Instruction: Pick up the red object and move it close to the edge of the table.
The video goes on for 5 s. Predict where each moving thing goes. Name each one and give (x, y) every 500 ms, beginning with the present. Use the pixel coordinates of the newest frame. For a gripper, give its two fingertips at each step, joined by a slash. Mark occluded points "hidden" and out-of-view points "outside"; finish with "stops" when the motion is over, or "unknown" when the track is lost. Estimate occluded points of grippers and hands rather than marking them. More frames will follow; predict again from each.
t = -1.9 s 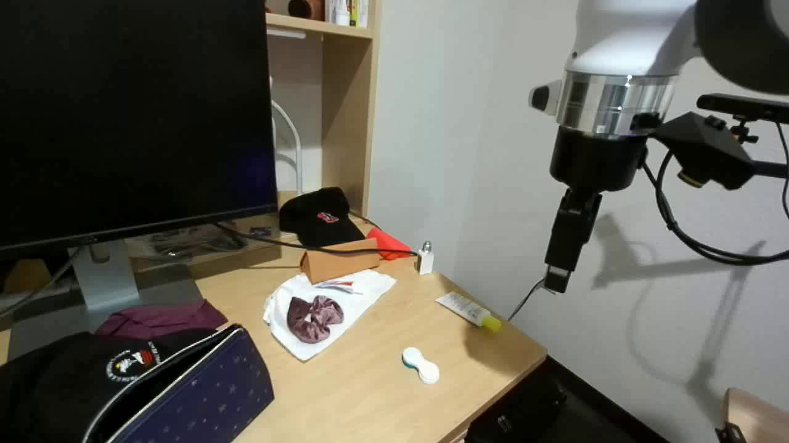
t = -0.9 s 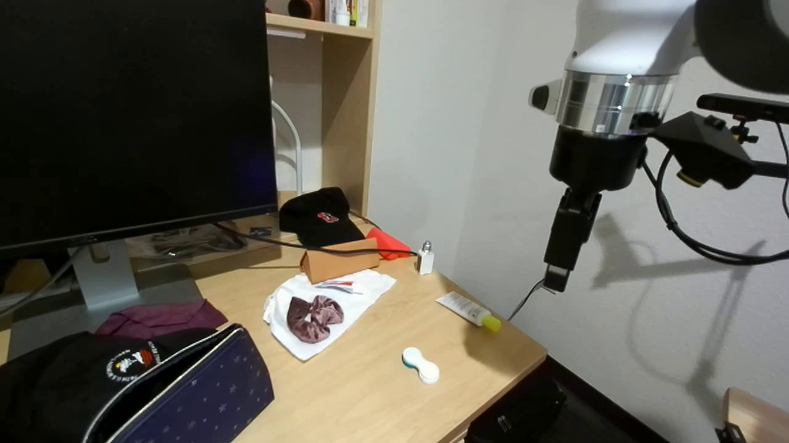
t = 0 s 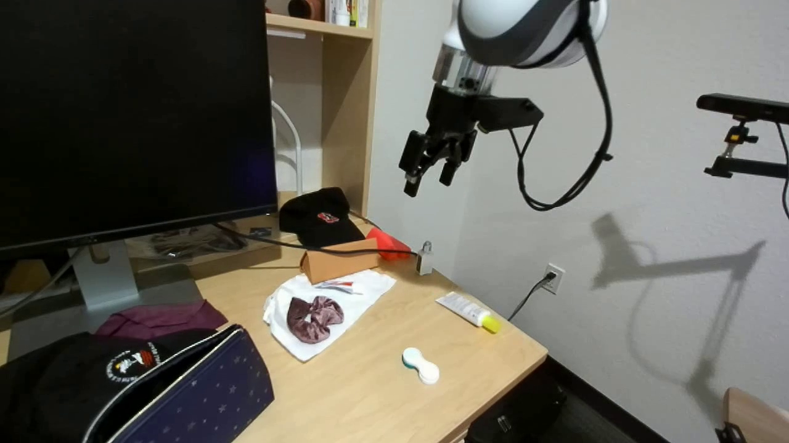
gripper: (444, 184)/(412, 194) (440, 185)/(407, 195) (428, 192)/(395, 199) (416, 201)/(383, 207) (406, 213)/(376, 220) (399, 224)/(369, 232) (402, 228)/(373, 234) (391, 235)/(372, 240) (386, 238)/(376, 241) (394, 234)/(369, 239) (392, 236)/(364, 241)

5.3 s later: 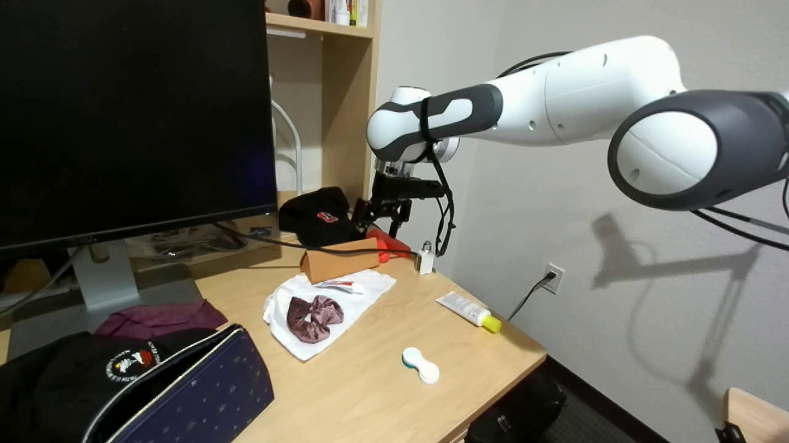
red plastic case: (378, 246) (378, 246) (378, 246) (374, 245) (369, 242) (368, 230) (367, 225) (366, 232) (363, 243) (364, 245) (370, 248)
brown glasses case: (340, 261) (340, 261) (340, 261) (340, 261) (338, 254) (336, 234) (335, 228) (334, 237) (332, 250) (332, 254) (330, 261)
black cable: (316, 249) (316, 249) (316, 249) (316, 249) (317, 239) (320, 213) (320, 207) (318, 217) (315, 232) stops
gripper: (392, 237)/(363, 241) (394, 235)/(366, 232) (390, 243)/(362, 238) (384, 249)/(361, 244) (375, 249)/(367, 247) (374, 231)/(366, 229) (372, 226)/(365, 224) (371, 239)/(364, 237) (369, 248)/(362, 247) stops

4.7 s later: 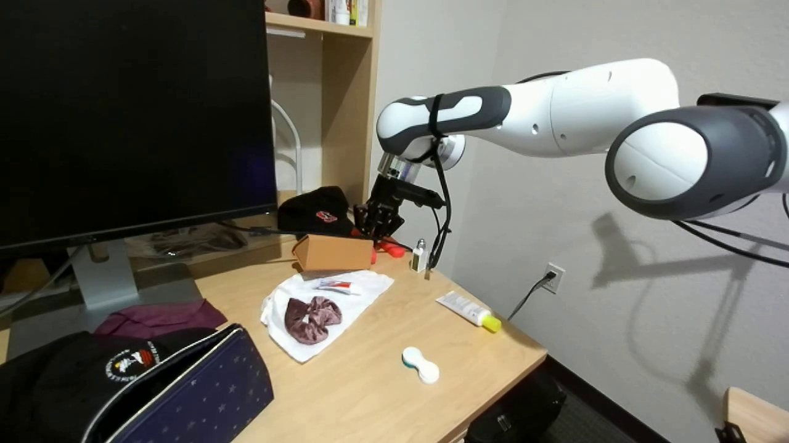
red plastic case: (364, 245) (372, 248) (372, 247) (371, 248) (368, 248) (358, 247) (349, 246) stops
brown glasses case: (333, 253) (329, 265) (329, 265) (329, 265) (329, 265) (322, 267) (315, 271) stops
white cloth: (320, 309) (320, 309) (319, 310) (318, 311) (317, 312) (311, 317) (307, 321) stops
mauve satin scrunchie: (312, 320) (312, 320) (311, 320) (309, 321) (308, 322) (303, 327) (300, 331) stops
small toothpaste tube: (337, 288) (337, 288) (337, 288) (336, 289) (335, 290) (330, 292) (325, 295) stops
gripper: (371, 251)/(363, 250) (377, 253)/(358, 250) (383, 253)/(353, 248) (380, 256)/(351, 247) (377, 256)/(350, 238) (369, 254)/(352, 237) (358, 251)/(352, 245) (357, 244)/(354, 241) (369, 226)/(352, 216) (375, 211)/(345, 203) (366, 226)/(333, 220)

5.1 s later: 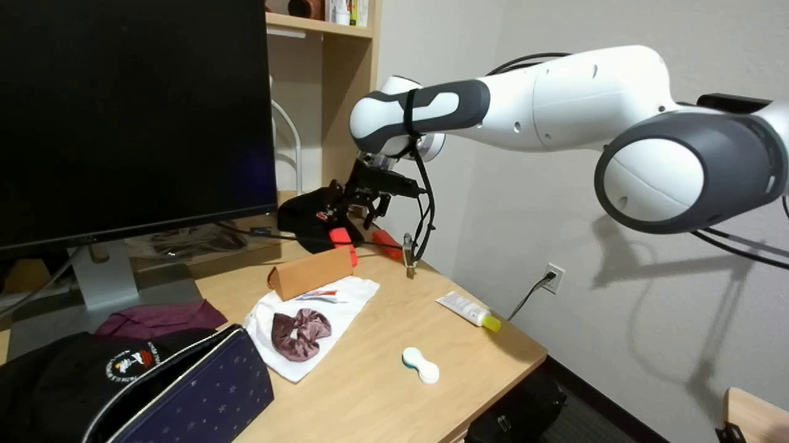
red plastic case: (344, 247) (346, 247) (346, 247) (349, 247) (351, 243) (354, 223) (361, 187) (369, 159) (381, 167) (389, 172) (384, 176)
gripper: (365, 228)/(332, 224) (369, 235)/(335, 237) (366, 241)/(332, 245) (360, 248)/(337, 251) (356, 248)/(340, 251) (358, 217)/(341, 218) (364, 171)/(347, 171) (374, 160)/(357, 161) (384, 161)/(368, 163) (393, 174)/(378, 177) (390, 176)/(374, 179)

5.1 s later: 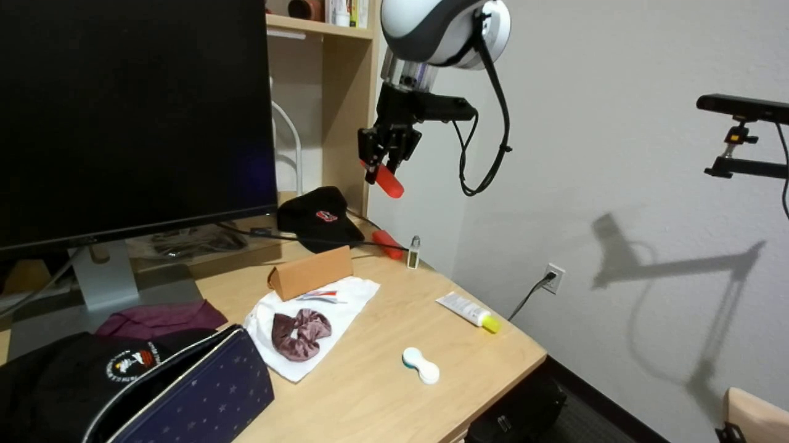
red plastic case: (382, 177) (406, 214) (417, 258) (427, 302) (429, 306) (438, 311) (446, 306) (464, 318) (476, 329) (466, 349) (470, 348)
gripper: (387, 179)/(371, 182) (409, 215)/(393, 218) (421, 265)/(405, 271) (430, 302)/(415, 311) (429, 302)/(415, 311) (438, 306)/(423, 315) (446, 302)/(431, 311) (465, 315)/(449, 325) (476, 326)/(461, 336) (483, 326)/(458, 342) (480, 309)/(448, 329)

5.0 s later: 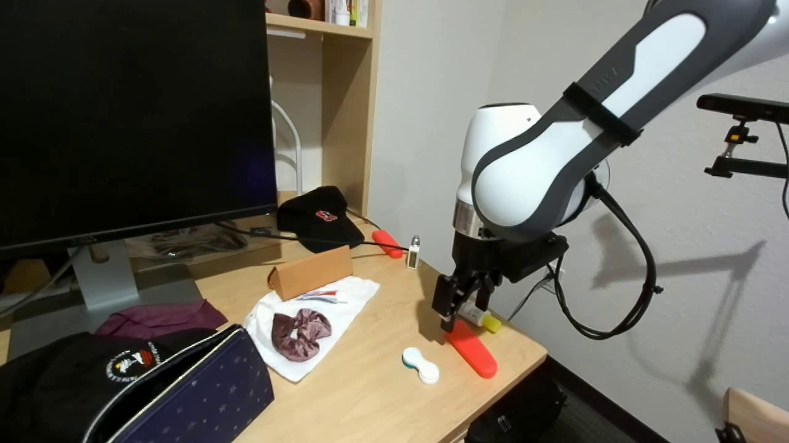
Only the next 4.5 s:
red plastic case: (470, 348) (470, 349) (470, 349) (468, 347) (465, 340) (461, 332) (455, 329) (448, 329) stops
gripper: (480, 309)/(448, 329) (471, 311)/(434, 325) (474, 322)/(431, 329) (476, 331)/(436, 336) (471, 336)/(449, 339) (465, 317)/(446, 324) (447, 318)/(431, 327) (444, 317)/(427, 326) (441, 321)/(421, 329) (453, 314)/(418, 328)

